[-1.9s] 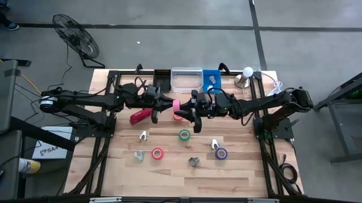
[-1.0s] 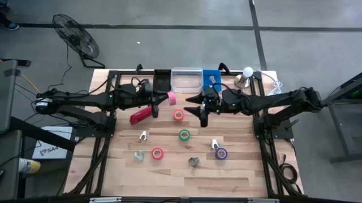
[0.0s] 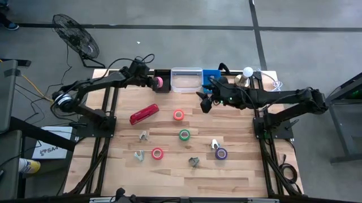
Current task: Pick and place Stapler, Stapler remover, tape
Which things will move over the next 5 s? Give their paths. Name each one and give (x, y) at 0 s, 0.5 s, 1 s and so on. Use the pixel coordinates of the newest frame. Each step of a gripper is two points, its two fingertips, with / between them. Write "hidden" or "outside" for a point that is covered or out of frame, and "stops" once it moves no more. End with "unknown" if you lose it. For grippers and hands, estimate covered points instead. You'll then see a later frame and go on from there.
robot's left gripper: (154, 81)/(155, 81) (155, 78)/(156, 78) (156, 81)/(157, 81) (155, 82)/(157, 83) (155, 83)/(158, 84) (158, 83)/(161, 85) (167, 80)/(168, 83) (157, 103)/(159, 106) (156, 115)/(158, 119) (153, 123)/(154, 128) (150, 137)/(152, 141)
robot's right gripper: (197, 93)/(202, 86) (199, 87)/(204, 81) (201, 83)/(206, 77) (202, 81)/(207, 76) (202, 83)/(207, 77) (203, 86)/(207, 80) (204, 88)/(208, 82) (206, 91)/(211, 86) (206, 91)/(211, 86) (211, 97)/(216, 93) (214, 110)/(217, 103)

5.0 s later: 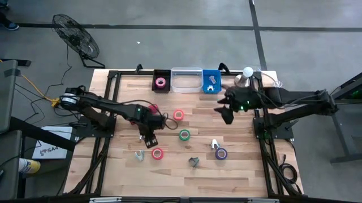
red tape roll: (157, 153) (157, 153) (157, 153) (157, 153) (159, 149) (162, 143) (164, 132) (161, 97) (161, 83) stops
robot's left gripper: (150, 137)/(152, 141) (152, 143)/(154, 146) (153, 147)/(155, 150) (154, 146)/(156, 149) (153, 146)/(155, 149) (157, 144)/(158, 145) (162, 123)/(162, 124) (158, 90)/(159, 91) (156, 77)/(157, 78) (157, 77)/(158, 78) (158, 76)/(160, 79)
robot's right gripper: (214, 110)/(217, 103) (211, 130)/(213, 121) (208, 142)/(208, 133) (208, 144)/(208, 135) (208, 145)/(208, 135) (208, 143)/(208, 134) (206, 140)/(207, 131) (203, 130)/(205, 121) (201, 118)/(205, 110) (201, 113)/(205, 106) (201, 111)/(205, 104)

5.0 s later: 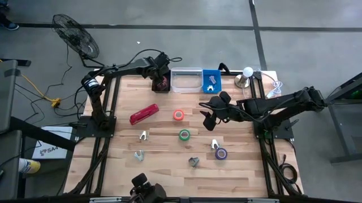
orange tape roll: (178, 115) (178, 115) (178, 115) (178, 115) (178, 115) (178, 115) (178, 115) (178, 114) hidden (166, 99) (163, 85)
robot's left gripper: (158, 76)/(160, 79) (159, 77)/(161, 80) (163, 85)/(165, 88) (171, 100)/(170, 104) (178, 107)/(174, 115) (178, 112)/(176, 120) (178, 113)/(176, 120) (175, 116)/(175, 117) (170, 114)/(169, 115) (166, 103)/(166, 104) (165, 87)/(165, 88)
robot's right gripper: (201, 111)/(205, 104) (201, 111)/(205, 104) (201, 111)/(205, 104) (201, 114)/(205, 106) (201, 118)/(204, 111) (206, 119)/(210, 112) (211, 115)/(215, 108) stops

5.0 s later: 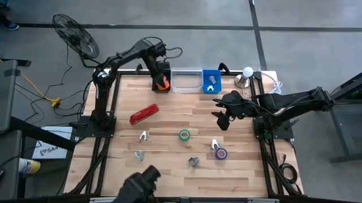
robot's left gripper: (165, 87)/(165, 88) (162, 85)/(162, 86) (164, 85)/(164, 85) (162, 88)/(163, 89) (160, 87)/(160, 87) (159, 87)/(160, 88) (161, 81)/(163, 85) (161, 80)/(163, 83) (164, 83)/(167, 87) (170, 90)/(172, 95) (180, 105)/(180, 112)
robot's right gripper: (212, 113)/(216, 106) (212, 111)/(216, 104) (212, 110)/(216, 103) (212, 111)/(216, 104) (212, 109)/(216, 103) (212, 110)/(216, 103) (212, 111)/(216, 104) (212, 111)/(216, 104) (213, 113)/(217, 106) (222, 113)/(226, 106) (228, 113)/(231, 106)

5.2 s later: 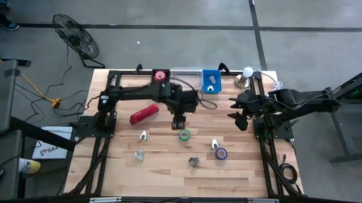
robot's left gripper: (183, 113)/(183, 120) (180, 123)/(180, 130) (178, 129)/(176, 135) (185, 134)/(181, 140) (187, 135)/(183, 140) (184, 136)/(181, 139) (181, 136)/(181, 137) (175, 132)/(175, 133) (173, 113)/(173, 114) (167, 96)/(167, 97) (164, 85)/(164, 86)
robot's right gripper: (228, 115)/(231, 108) (230, 115)/(232, 108) (232, 114)/(234, 107) (232, 114)/(234, 107) (231, 113)/(234, 106) (232, 113)/(234, 106) (232, 113)/(234, 106) (232, 113)/(234, 106) (231, 111)/(234, 104) (231, 109)/(234, 102) (231, 106)/(235, 100)

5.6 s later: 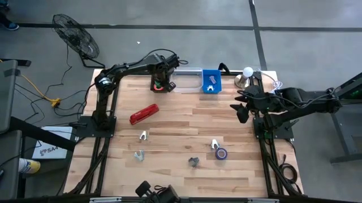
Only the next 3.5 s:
robot's left gripper: (162, 84)/(163, 84) (162, 87)/(162, 87) (160, 86)/(162, 88) (161, 84)/(163, 86) (162, 81)/(164, 84) (176, 87)/(177, 89) (177, 98)/(178, 101) (168, 91)/(169, 95)
robot's right gripper: (230, 106)/(235, 99) (230, 105)/(235, 99) (230, 105)/(235, 99) (230, 106)/(235, 99) (230, 106)/(235, 99) (230, 107)/(234, 100) (230, 107)/(234, 102) (226, 110)/(231, 106)

